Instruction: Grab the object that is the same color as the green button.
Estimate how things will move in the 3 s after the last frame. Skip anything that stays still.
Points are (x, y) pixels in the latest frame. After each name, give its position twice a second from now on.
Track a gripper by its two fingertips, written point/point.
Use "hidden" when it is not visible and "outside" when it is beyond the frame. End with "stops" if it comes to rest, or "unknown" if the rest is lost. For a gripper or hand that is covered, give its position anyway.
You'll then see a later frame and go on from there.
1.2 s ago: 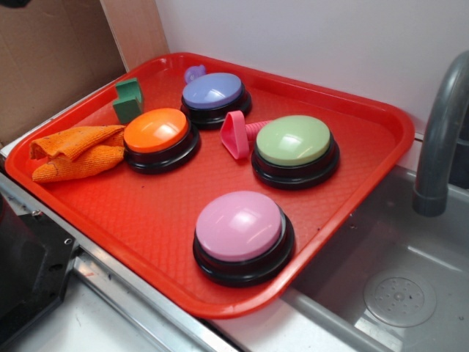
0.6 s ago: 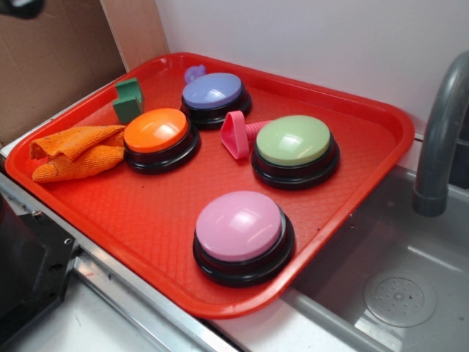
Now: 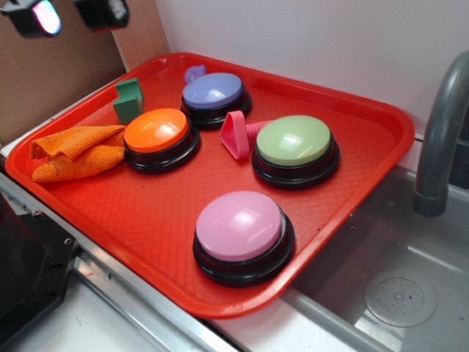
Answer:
green block: (128, 101) (128, 101) (128, 101) (127, 102) (128, 102) (124, 102) (117, 82)
robot's right gripper: (61, 42)/(116, 35) (85, 58)/(135, 43) (95, 90)/(141, 75) (113, 118)/(157, 103) (124, 117)/(162, 104) (123, 119)/(156, 111) (120, 86)/(154, 83)

